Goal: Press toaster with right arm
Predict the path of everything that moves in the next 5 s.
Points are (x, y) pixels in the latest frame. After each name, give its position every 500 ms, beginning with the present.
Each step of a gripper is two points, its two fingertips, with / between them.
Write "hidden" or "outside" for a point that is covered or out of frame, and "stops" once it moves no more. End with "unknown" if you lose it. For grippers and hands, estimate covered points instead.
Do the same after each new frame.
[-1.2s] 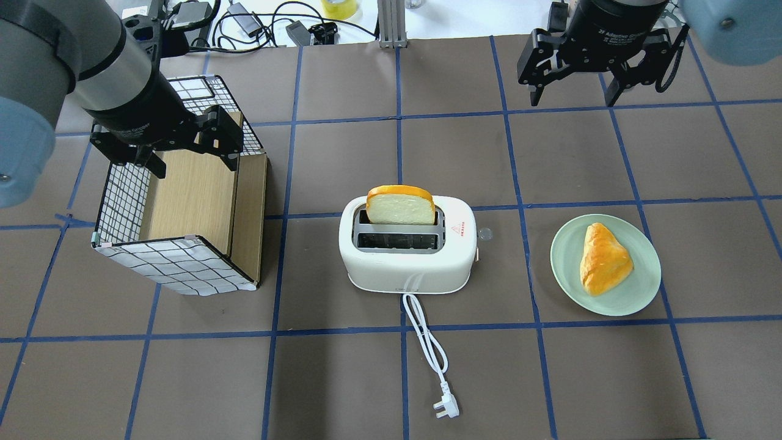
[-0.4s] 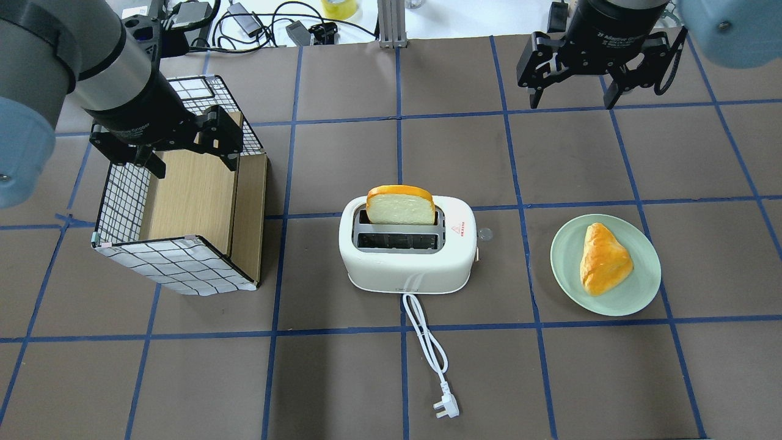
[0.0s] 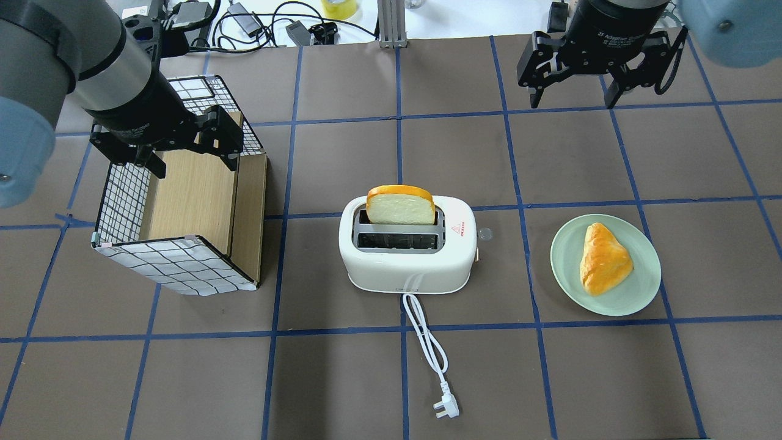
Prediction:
robot's right gripper: (536, 104)/(604, 105) (536, 103)/(605, 104) (534, 113)/(581, 116) (526, 153)/(526, 153) (502, 188)/(502, 188) (495, 215)/(495, 215) (492, 226)/(493, 226) (489, 228)/(489, 228) (485, 227)/(485, 227) (483, 232)/(484, 232) (482, 238)/(483, 238)

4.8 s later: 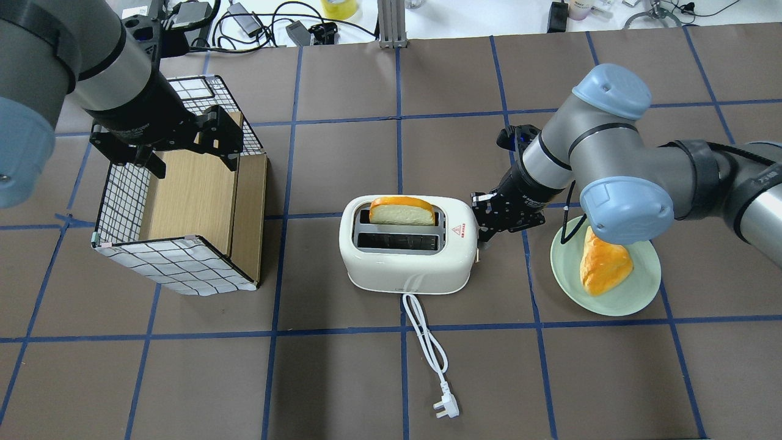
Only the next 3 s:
robot's right gripper: (482, 237)/(483, 237) (482, 238)/(483, 238) (488, 227)/(488, 227) (507, 194)/(507, 194) (555, 138)/(555, 138) (550, 104)/(588, 106) (537, 91)/(604, 95)

